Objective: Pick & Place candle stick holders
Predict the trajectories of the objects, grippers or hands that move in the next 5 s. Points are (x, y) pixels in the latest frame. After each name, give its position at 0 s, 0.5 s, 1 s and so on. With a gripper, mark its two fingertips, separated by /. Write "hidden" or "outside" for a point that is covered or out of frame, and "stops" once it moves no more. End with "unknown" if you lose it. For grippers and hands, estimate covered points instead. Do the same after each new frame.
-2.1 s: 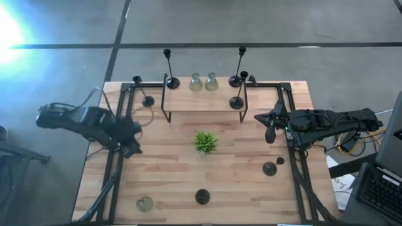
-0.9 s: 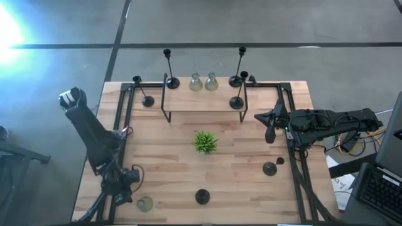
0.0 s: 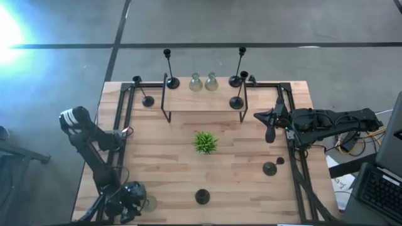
clear glass vase: (150, 203) (159, 200) (159, 200) (160, 199) (161, 198) (163, 200) (166, 201) (167, 200) (168, 198) (174, 173) (179, 148)
robot's left gripper: (142, 208)/(140, 217) (150, 200)/(149, 208) (154, 195)/(153, 205) (157, 193)/(155, 202) (159, 193)/(157, 202) (164, 197)/(162, 207) (166, 195)/(164, 205) (168, 193)/(166, 205) (170, 191)/(168, 202) (172, 189)/(172, 195) (180, 163)/(181, 168)

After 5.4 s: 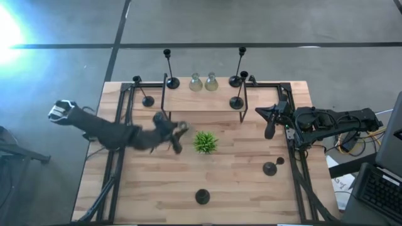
clear glass vase: (184, 127) (196, 104) (202, 97) (205, 96) stops
robot's left gripper: (184, 122)/(187, 127) (195, 96)/(198, 99) (201, 88)/(205, 92) (203, 88)/(206, 91) (202, 87)/(206, 90) (201, 86)/(206, 90) (202, 85)/(209, 91) (200, 82)/(208, 91) (167, 83)/(177, 91) (167, 106)/(175, 114) (195, 113)/(197, 124)

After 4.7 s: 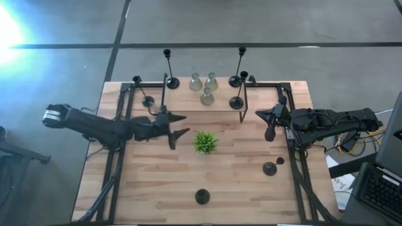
robot's left gripper: (185, 116)/(189, 127) (207, 112)/(209, 122) (218, 103)/(219, 105) (216, 98)/(216, 98) (212, 94)/(212, 94) (208, 91)/(208, 91) (207, 104)/(207, 104) (163, 99)/(163, 99) (148, 98)/(150, 99) (138, 100)/(147, 103) (135, 92)/(145, 94)

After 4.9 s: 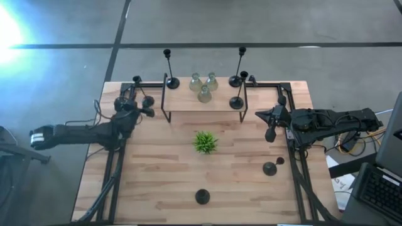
tall black candlestick holder: (144, 93) (144, 93) (144, 93) (144, 92) (149, 91) (154, 91) (169, 93) stops
robot's left gripper: (137, 93)/(146, 96) (135, 86)/(145, 88) (136, 84)/(144, 85) (142, 83)/(142, 83) (142, 76)/(142, 77) (149, 77)/(150, 77) (174, 86)/(175, 86) (170, 83)/(170, 84) stops

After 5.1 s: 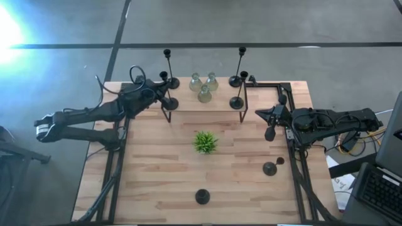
robot's left gripper: (169, 82)/(170, 82) (168, 81)/(171, 83) (165, 78)/(171, 84) (158, 87)/(164, 96) (154, 107)/(157, 116) (169, 132)/(169, 142) (181, 150)/(178, 161) (187, 164)/(183, 175) (195, 185)/(189, 196) (204, 190)/(198, 201) (207, 190)/(201, 201)

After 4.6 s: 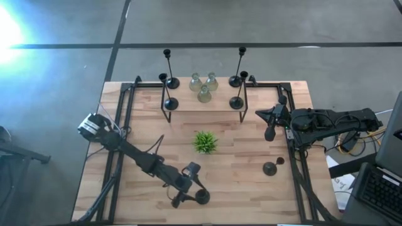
short black candlestick holder: (202, 196) (203, 196) (203, 185) (199, 150) (195, 114) (195, 101) (197, 104) (193, 111) (195, 101) (193, 97) (189, 95)
robot's left gripper: (206, 190)/(200, 201) (208, 189)/(202, 200) (208, 189)/(208, 190) (201, 152)/(201, 153) (192, 101)/(193, 102) (191, 88)/(191, 89) (193, 91)/(194, 92) (184, 105)/(184, 106) (194, 92)/(194, 92) (193, 89)/(194, 89) (189, 88)/(190, 89)

